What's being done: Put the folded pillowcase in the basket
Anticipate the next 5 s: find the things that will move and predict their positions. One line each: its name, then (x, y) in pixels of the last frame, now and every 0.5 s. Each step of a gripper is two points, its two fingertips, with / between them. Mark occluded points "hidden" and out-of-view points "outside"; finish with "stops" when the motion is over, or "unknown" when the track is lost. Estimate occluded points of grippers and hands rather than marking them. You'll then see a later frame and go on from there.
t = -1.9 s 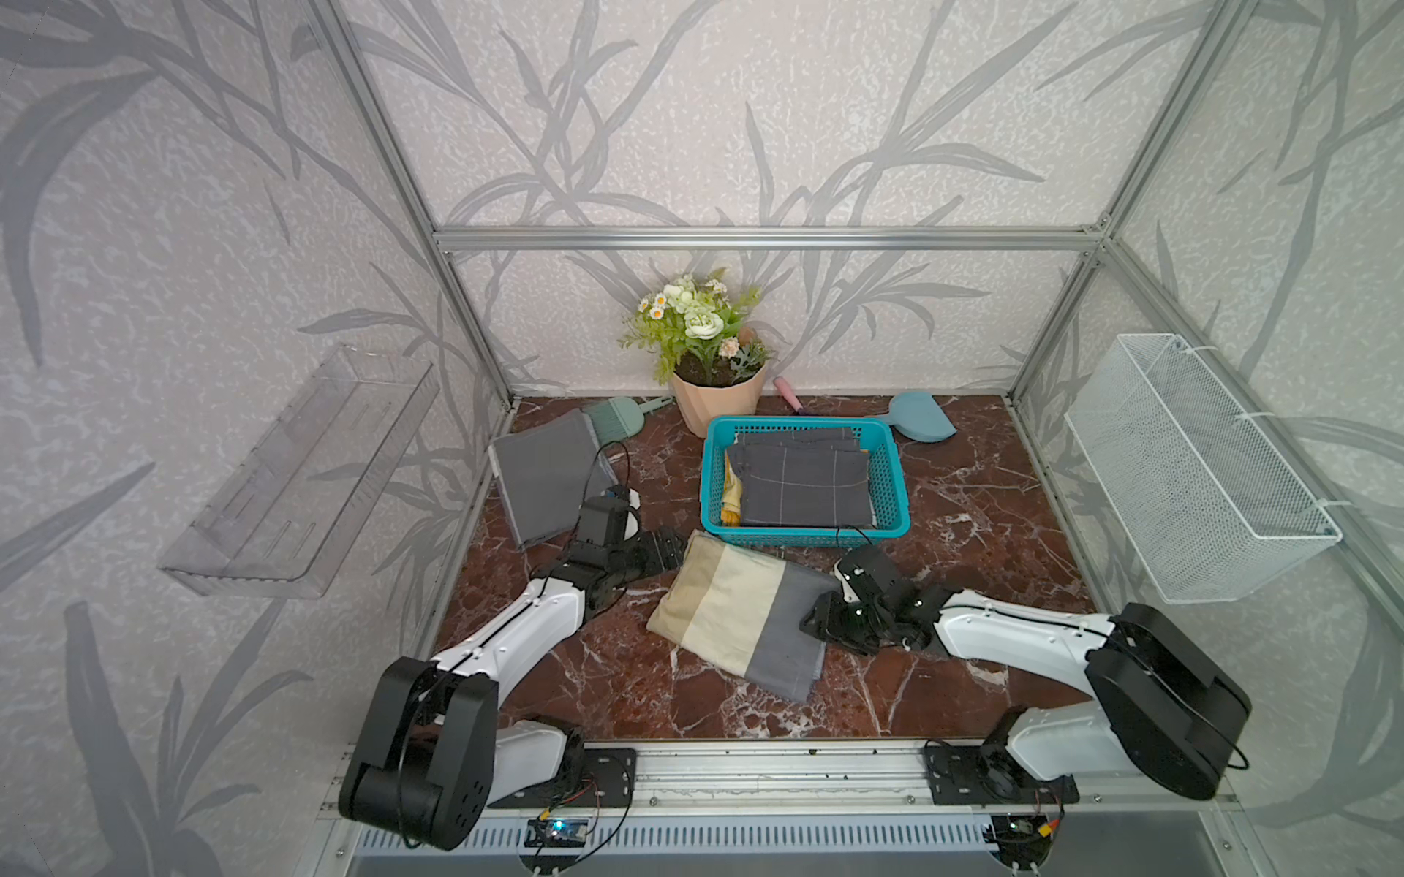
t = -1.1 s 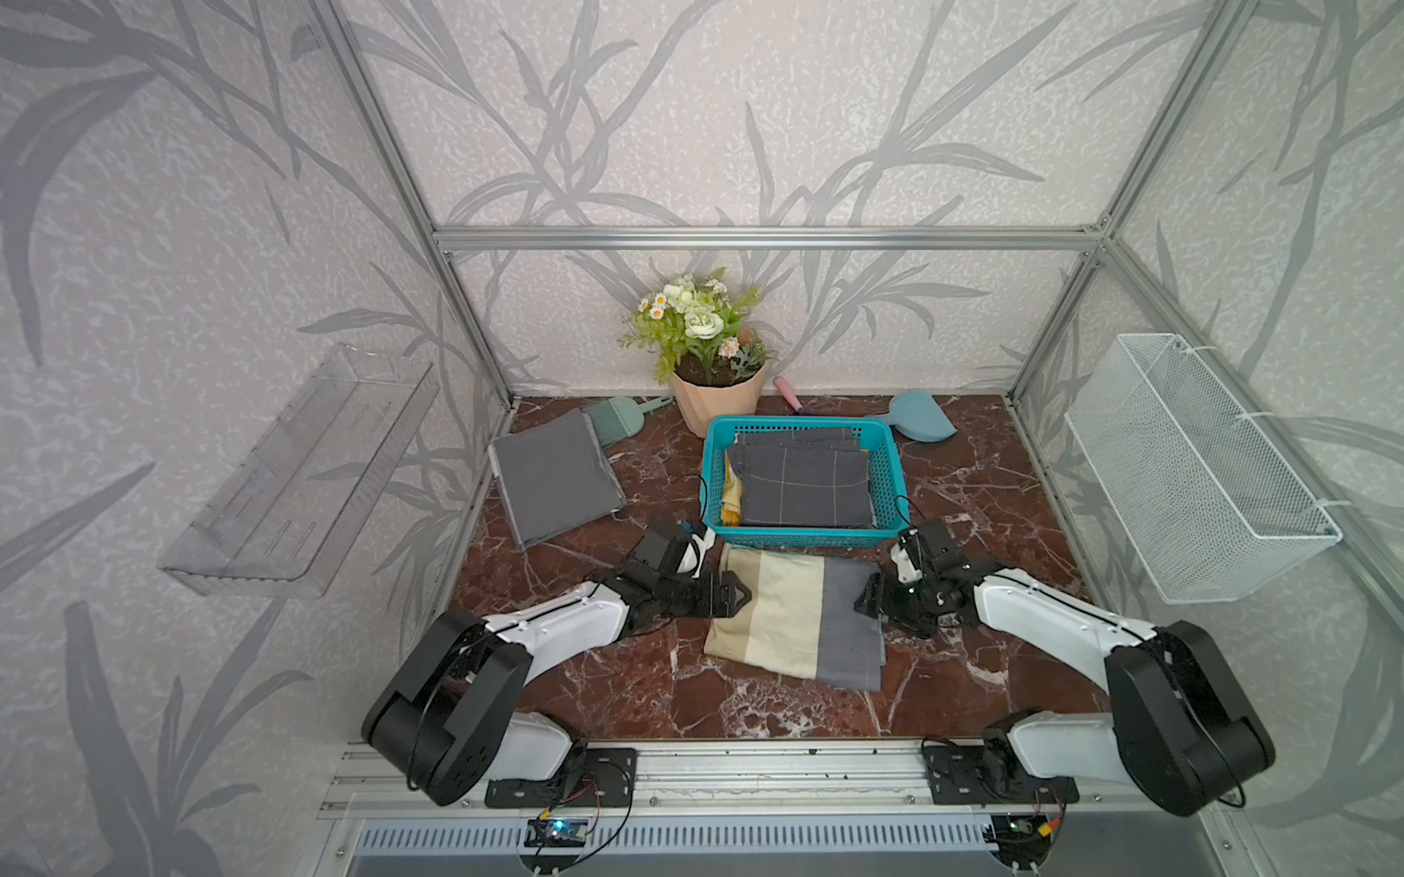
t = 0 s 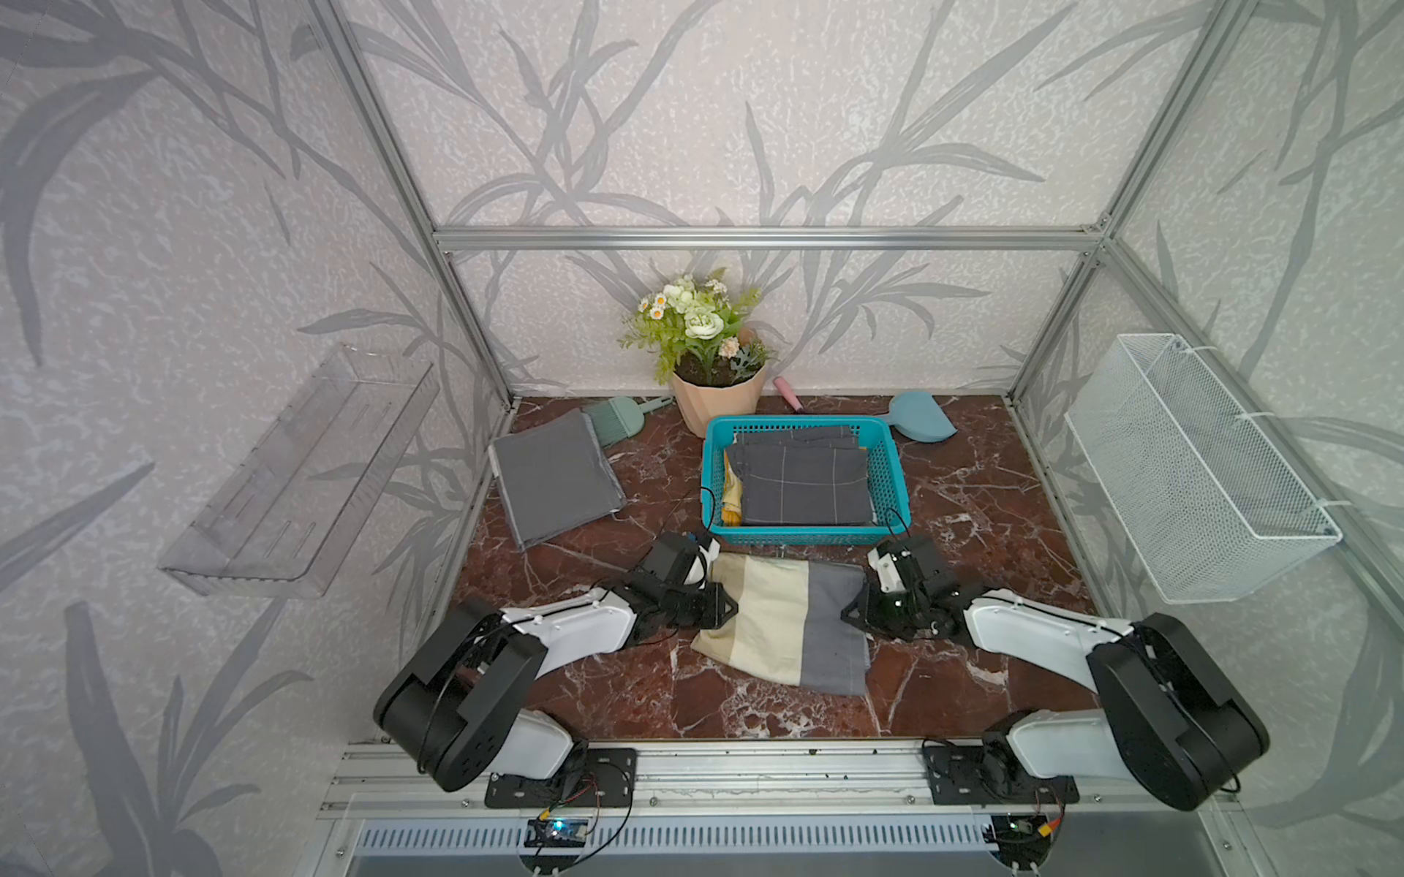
beige and grey striped pillowcase: (788, 620) (790, 627) (823, 572) (829, 489) (812, 463) (807, 474) (804, 478) (798, 478) stops
robot's left gripper: (730, 610)/(738, 610) (739, 612)/(741, 612) (778, 554)/(780, 554) (786, 479)/(788, 479) (759, 458)/(761, 458) (758, 476)/(760, 476) (735, 478)/(772, 474) (740, 430)/(765, 427) (755, 446)/(756, 446) (743, 460)/(744, 460) (731, 461)/(749, 458)
robot's right gripper: (842, 617)/(849, 620) (849, 625)/(851, 626) (867, 567)/(869, 568) (875, 476)/(877, 476) (872, 447)/(874, 448) (861, 463)/(862, 463) (837, 452)/(881, 457) (848, 443)/(868, 444) (843, 457)/(843, 457) (833, 475)/(833, 475) (811, 471)/(837, 474)

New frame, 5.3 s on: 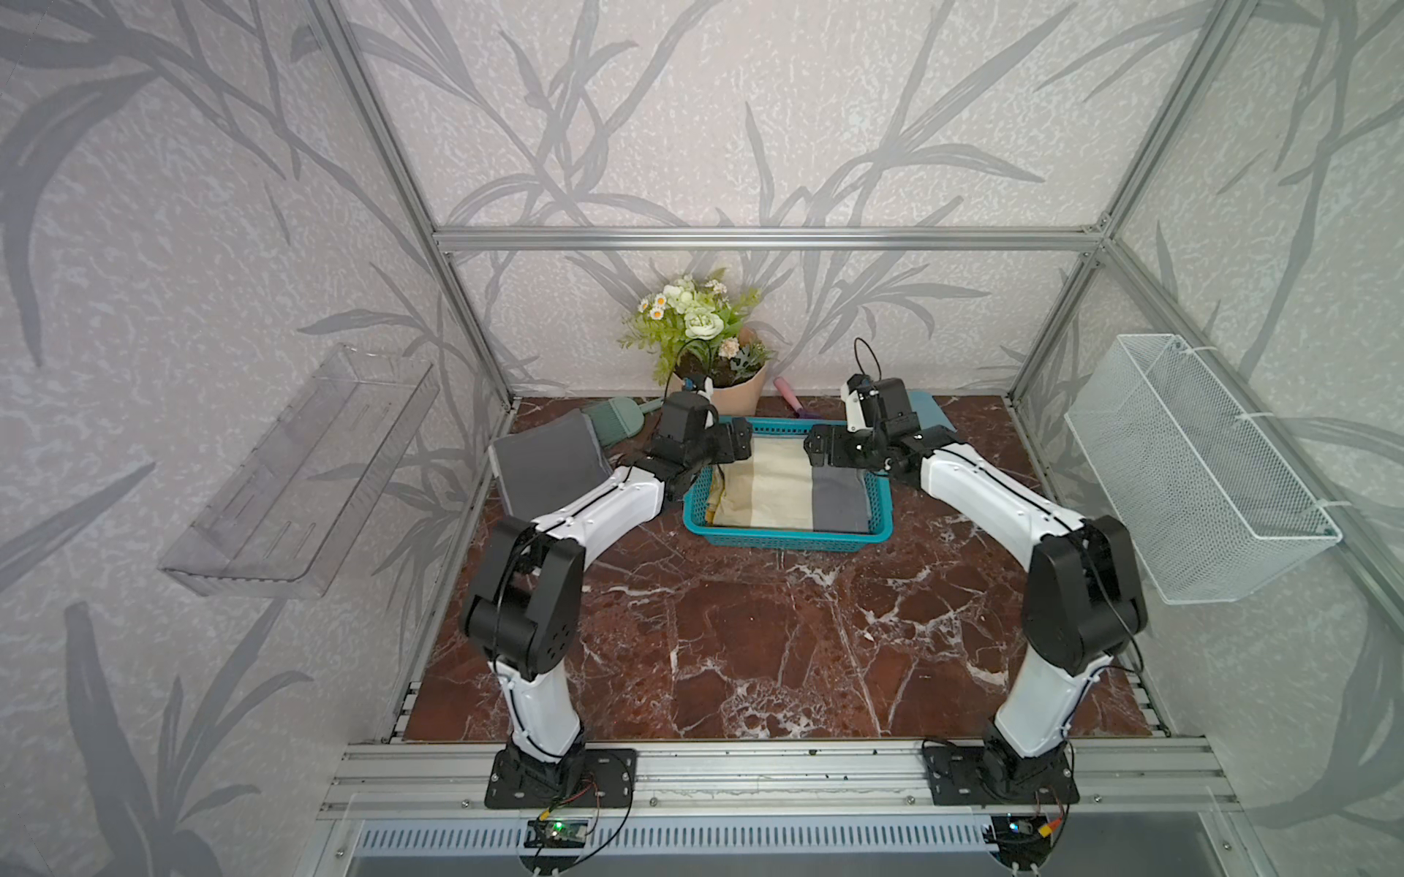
plain grey pillowcase: (555, 476) (555, 476) (555, 476) (555, 476) (564, 482) (592, 511) (614, 542) (621, 570) (627, 579) stops
robot's left gripper: (704, 431)/(748, 426) (543, 478)/(587, 443) (496, 552)/(527, 506) (505, 537)/(528, 505) (537, 530)/(538, 529) (608, 561)/(609, 560) (639, 593)/(643, 592) (661, 621)/(665, 619) (672, 625)/(681, 622) (667, 621)/(722, 611) (617, 563)/(675, 544)
robot's right gripper: (803, 441)/(848, 444) (792, 482)/(838, 477) (802, 530)/(848, 525) (800, 532)/(846, 529) (803, 534)/(850, 532) (807, 534)/(854, 533) (807, 552)/(807, 552) (777, 553)/(777, 553) (754, 545)/(754, 545) (722, 569)/(762, 565) (676, 591)/(716, 592)

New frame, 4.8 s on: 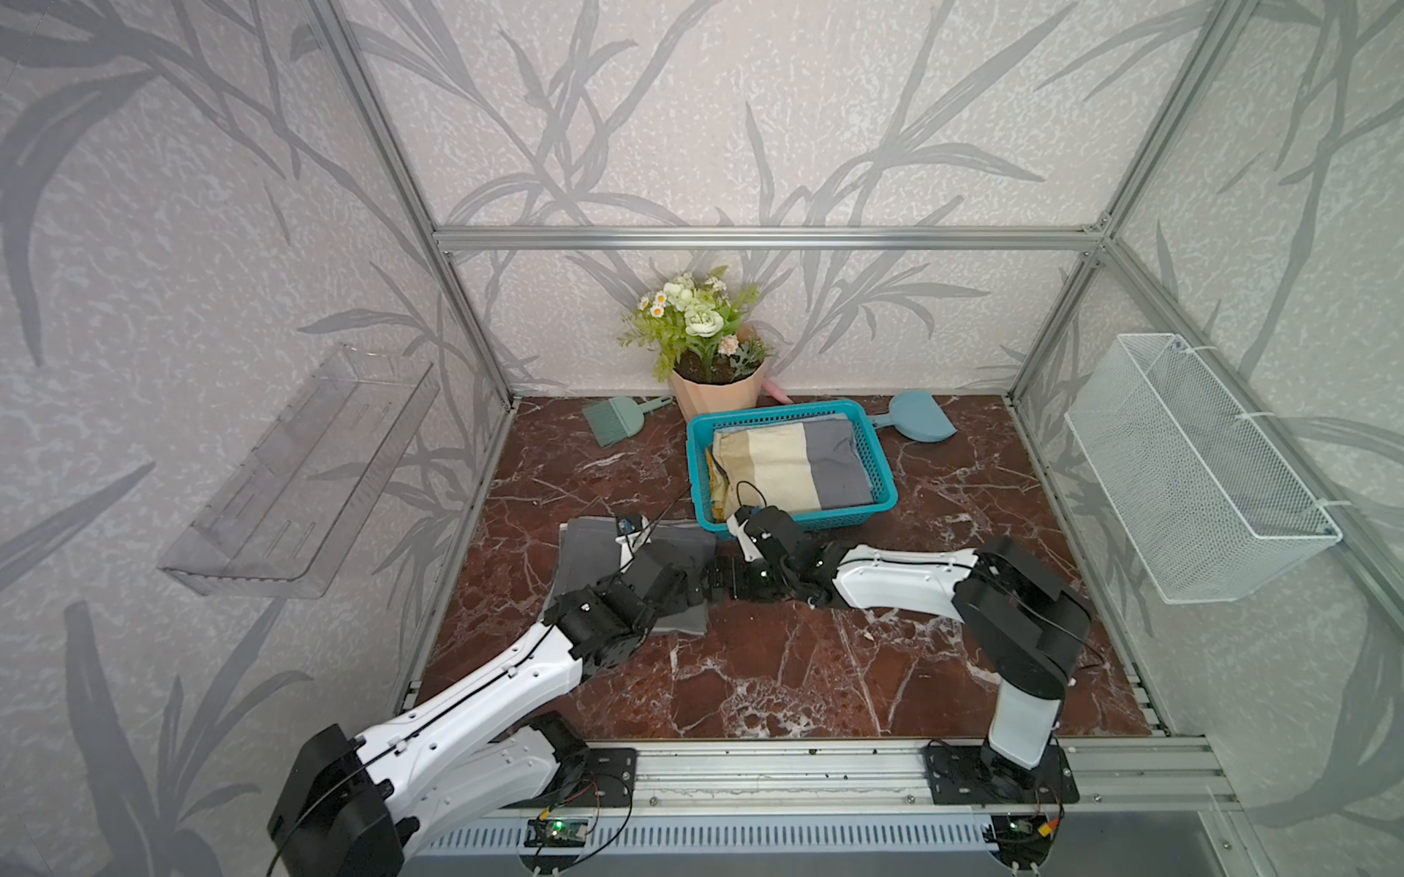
plain grey pillowcase: (627, 579) (633, 581) (661, 595) (735, 621) (795, 623) (796, 623) (794, 623) (788, 626) (784, 631) (796, 559) (795, 465)
robot's left gripper: (634, 583)/(692, 569) (607, 555)/(664, 537) (601, 548)/(658, 530) (612, 545)/(668, 529) (648, 592)/(699, 579) (704, 632)/(748, 619) (720, 625)/(762, 614) (726, 625)/(750, 619) (729, 624)/(732, 624) (754, 556)/(757, 556) (739, 455)/(742, 455)
robot's right gripper: (692, 585)/(732, 587) (676, 608)/(707, 609) (724, 631)/(724, 631) (826, 610)/(826, 610) (868, 610)/(900, 630) (834, 587)/(876, 606) (808, 595)/(844, 608) (806, 607)/(830, 616) (822, 623)/(824, 624) (830, 552)/(832, 552) (835, 443)/(836, 443)

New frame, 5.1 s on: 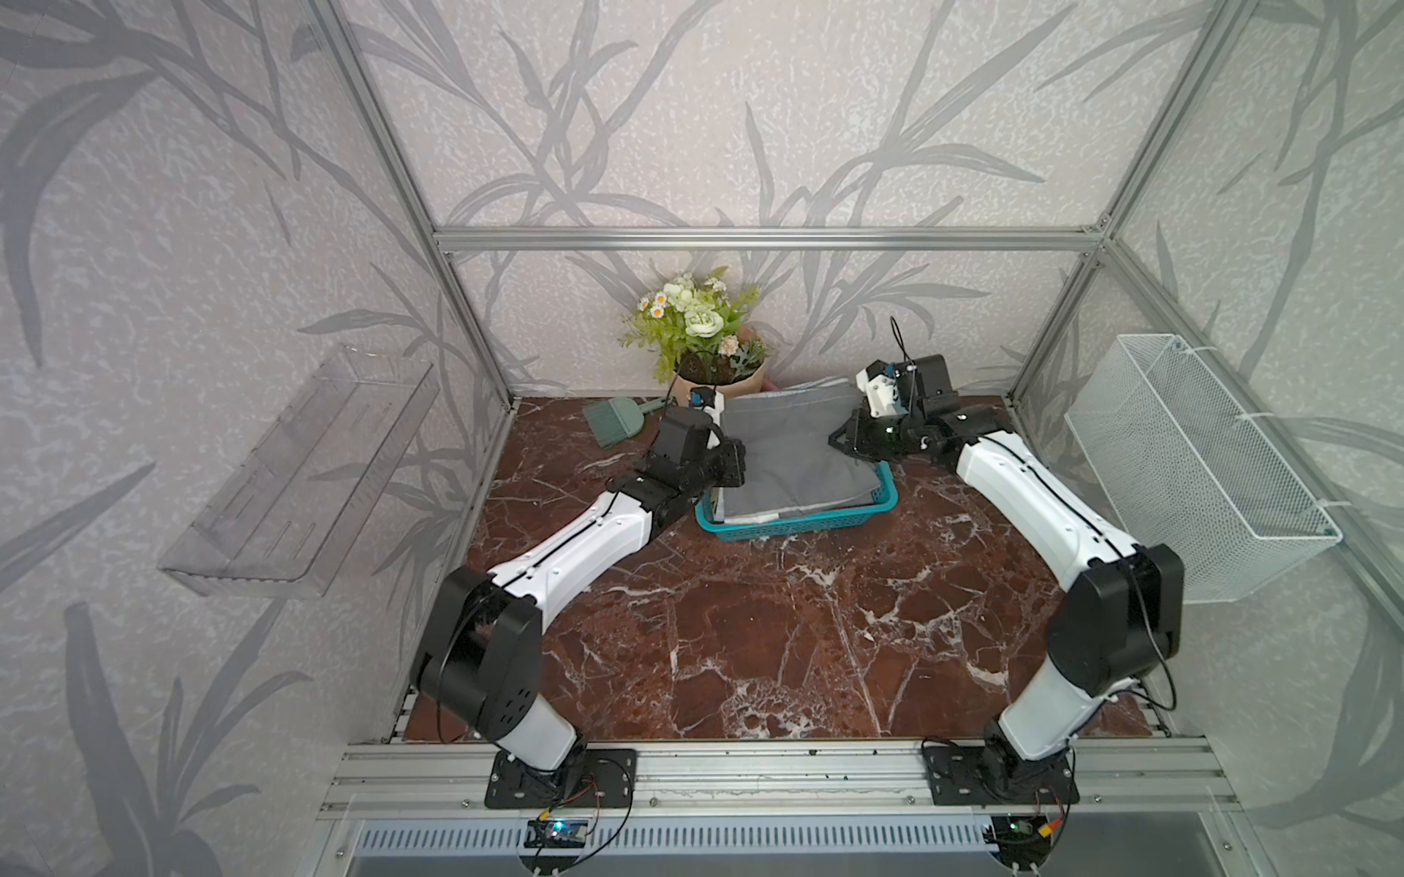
robot's left gripper: (737, 449)/(740, 448) (740, 454)/(743, 454) (724, 449)/(750, 445) (703, 410)/(718, 407) (749, 433)/(750, 433) (736, 459)/(737, 458) (687, 424)/(736, 416) (579, 453)/(639, 443) (541, 514)/(597, 500) stops
robot's right gripper: (831, 437)/(833, 438) (821, 453)/(823, 454) (823, 449)/(850, 454) (822, 442)/(855, 443) (816, 443)/(816, 443) (817, 457)/(818, 457) (816, 435)/(862, 439) (900, 472)/(956, 480) (927, 517)/(984, 524) (933, 510)/(989, 518) (932, 504)/(988, 512)

